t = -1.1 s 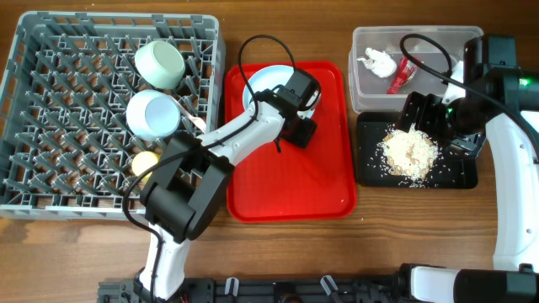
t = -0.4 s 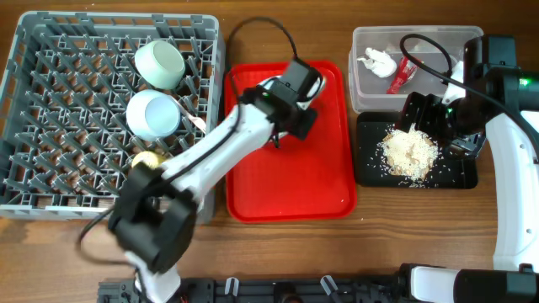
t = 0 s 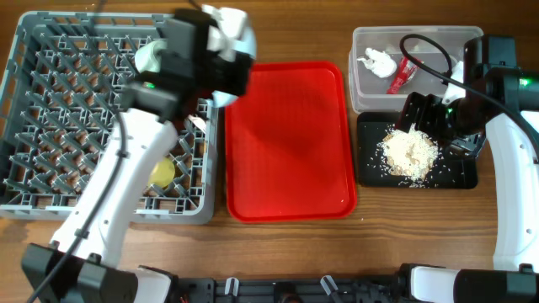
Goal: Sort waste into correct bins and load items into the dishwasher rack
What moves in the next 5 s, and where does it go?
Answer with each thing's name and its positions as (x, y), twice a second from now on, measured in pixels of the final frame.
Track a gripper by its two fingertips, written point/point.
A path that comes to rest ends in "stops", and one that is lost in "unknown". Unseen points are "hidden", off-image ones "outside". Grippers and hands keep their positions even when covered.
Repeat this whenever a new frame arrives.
light blue plate: (232, 65) (198, 66) (188, 76) (179, 87) stops
robot's left gripper: (248, 62)/(248, 62) (206, 59)/(217, 57) (155, 98)/(195, 86) (130, 148)/(176, 135) (133, 204)/(180, 196) (134, 205)/(180, 196) (134, 205)/(180, 196) (134, 205)/(180, 196) (132, 203)/(179, 194) (132, 157)/(176, 154) (137, 162)/(181, 159)
robot's right gripper: (398, 126)/(442, 144) (398, 126)/(442, 144) (345, 78)/(388, 76) (357, 117)/(402, 113) (371, 137)/(419, 133) (395, 132)/(448, 129) (384, 150)/(430, 146) (375, 157)/(421, 151) stops

